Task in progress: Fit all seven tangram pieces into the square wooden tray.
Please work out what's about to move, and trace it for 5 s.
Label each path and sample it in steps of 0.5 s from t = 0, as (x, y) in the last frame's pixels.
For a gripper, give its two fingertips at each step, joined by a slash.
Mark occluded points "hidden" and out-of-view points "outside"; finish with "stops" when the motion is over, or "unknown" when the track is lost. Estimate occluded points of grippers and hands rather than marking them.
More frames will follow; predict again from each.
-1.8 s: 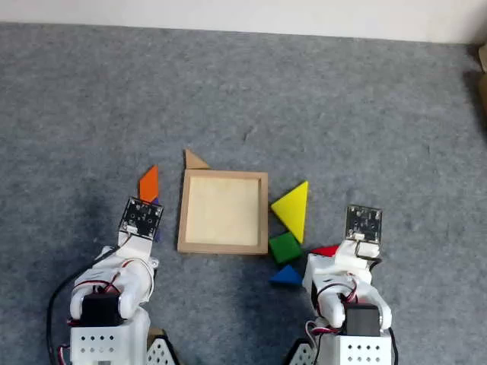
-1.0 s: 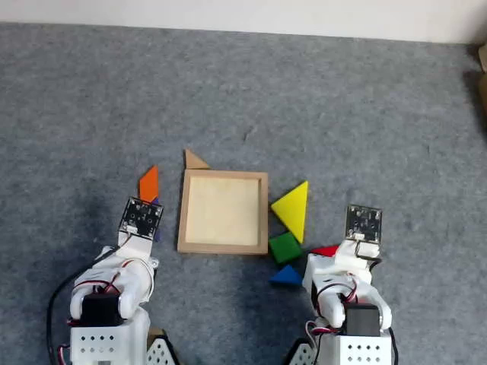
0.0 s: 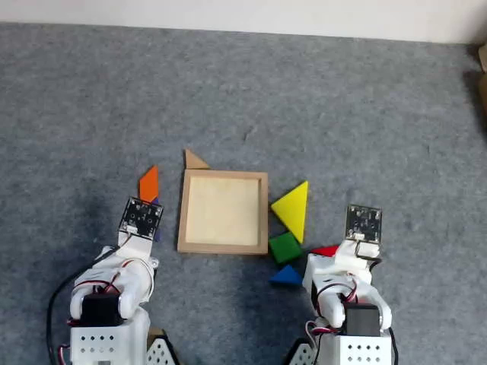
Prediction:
right gripper: (342, 257)/(347, 258) (346, 247)/(355, 249) (350, 238)/(362, 241) (348, 236)/(363, 240) (333, 242)/(354, 248) (321, 249)/(346, 257) (320, 251)/(345, 260) (320, 251)/(345, 260) (321, 252)/(345, 261) (321, 251)/(346, 259) (322, 249)/(346, 256)

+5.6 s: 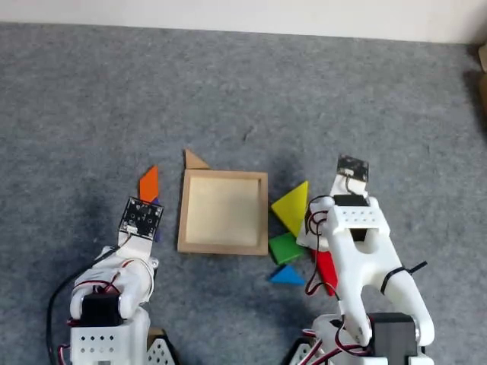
red triangle: (332, 259) (333, 252) (333, 252) (333, 252) (333, 251) (332, 248) (325, 239) (325, 238) (326, 238) (327, 238) (329, 236)
right gripper: (323, 247)/(346, 252) (317, 226)/(342, 230) (315, 227)/(340, 230) (314, 245)/(340, 249) (317, 246)/(342, 251) (318, 246)/(343, 250) (319, 241)/(343, 247) (317, 233)/(341, 241) (315, 225)/(339, 235) (319, 222)/(342, 233) (320, 222)/(344, 231)

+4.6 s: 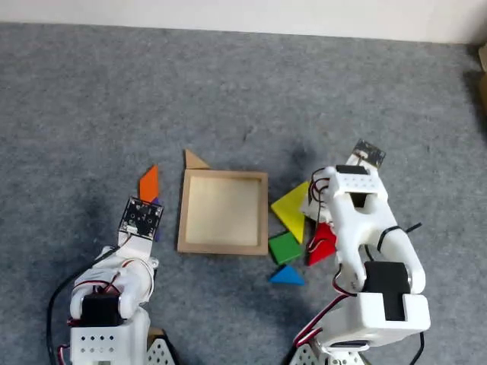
red triangle: (327, 238) (330, 236) (332, 225) (333, 220) (332, 219) (332, 219) (332, 218) (332, 218) (331, 215) (323, 207) (317, 214)
right gripper: (320, 221)/(342, 233) (320, 222)/(344, 230) (320, 216)/(345, 221) (320, 205)/(345, 210) (319, 201)/(344, 207) (318, 203)/(342, 211) (317, 205)/(341, 214) (318, 205)/(341, 214) (320, 203)/(340, 211) (309, 197)/(324, 202) (266, 204)/(276, 205)

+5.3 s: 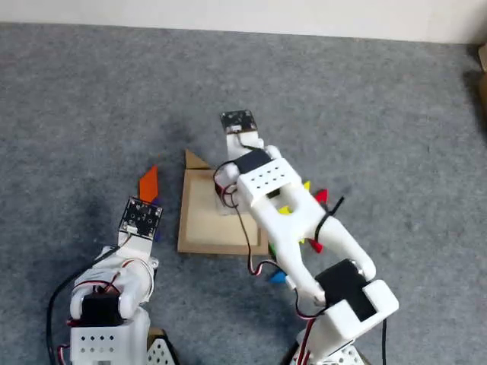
red triangle: (313, 218) (313, 218) (313, 218) (314, 218) (316, 218) (322, 217) (335, 220) (330, 220) (285, 211) (240, 202) (221, 203)
right gripper: (240, 208)/(247, 207) (285, 199)/(303, 199) (300, 209)/(324, 210) (301, 213)/(324, 214) (304, 212)/(325, 213) (315, 210)/(330, 211) (333, 214)/(342, 216) (329, 216)/(336, 218) (283, 209)/(290, 210) (237, 201)/(244, 202) (217, 203)/(228, 203)

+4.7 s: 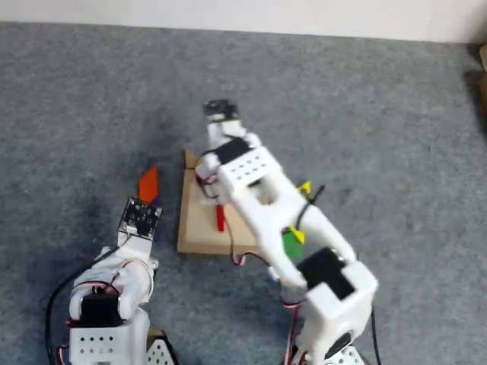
red triangle: (221, 202) (221, 203) (221, 203) (208, 208) (191, 217) stops
square wooden tray: (224, 212) (224, 212) (224, 212) (222, 213) (215, 217) stops
right gripper: (218, 202)/(225, 202) (217, 203)/(230, 203) (235, 193)/(246, 192) (231, 198)/(240, 196) (219, 208)/(228, 205) (259, 188)/(271, 186) (282, 206)/(305, 205) (282, 211)/(308, 211) (281, 214)/(306, 214) (284, 215)/(307, 215) (293, 215)/(310, 215)

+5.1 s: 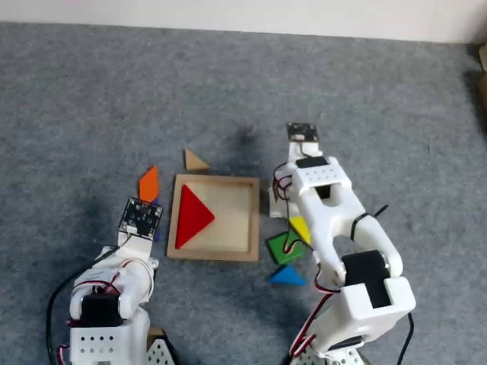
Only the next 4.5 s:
yellow triangle: (306, 212) (311, 191) (306, 181) (297, 184) (297, 186) (299, 189) (301, 191) stops
right gripper: (295, 215)/(311, 215) (298, 200)/(311, 199) (290, 191)/(304, 189) (281, 188)/(295, 187) (280, 188)/(297, 187) (281, 192)/(300, 190) (282, 197)/(301, 192) stops

